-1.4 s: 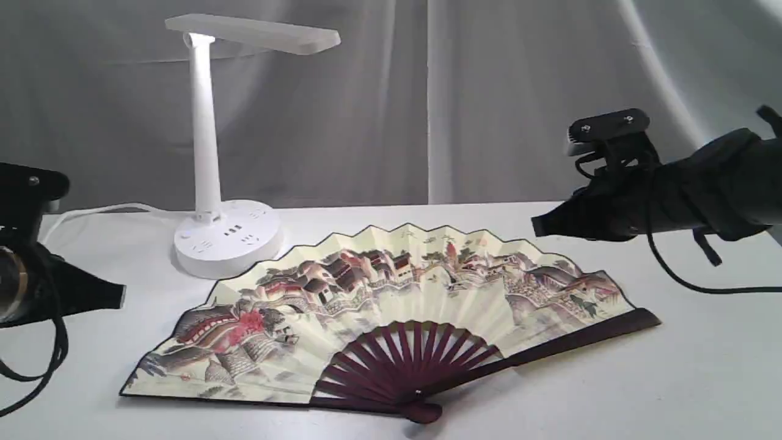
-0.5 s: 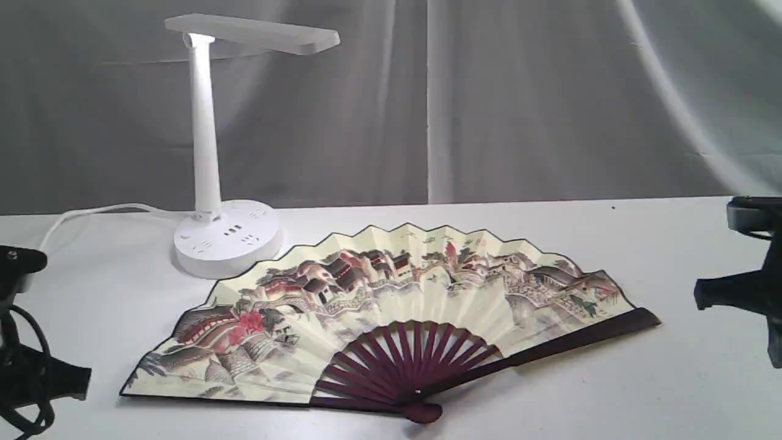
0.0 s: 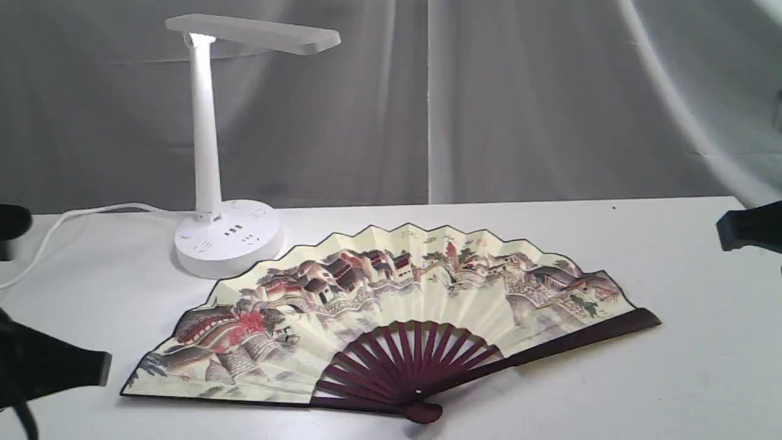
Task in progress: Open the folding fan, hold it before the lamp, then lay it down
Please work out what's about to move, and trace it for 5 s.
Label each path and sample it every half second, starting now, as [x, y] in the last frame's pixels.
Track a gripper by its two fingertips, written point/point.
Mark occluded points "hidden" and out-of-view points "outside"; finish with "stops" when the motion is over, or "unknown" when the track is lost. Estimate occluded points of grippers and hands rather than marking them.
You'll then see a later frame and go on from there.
robot's left gripper: [6, 375]/[6, 375] outside outside outside outside outside outside outside outside outside outside

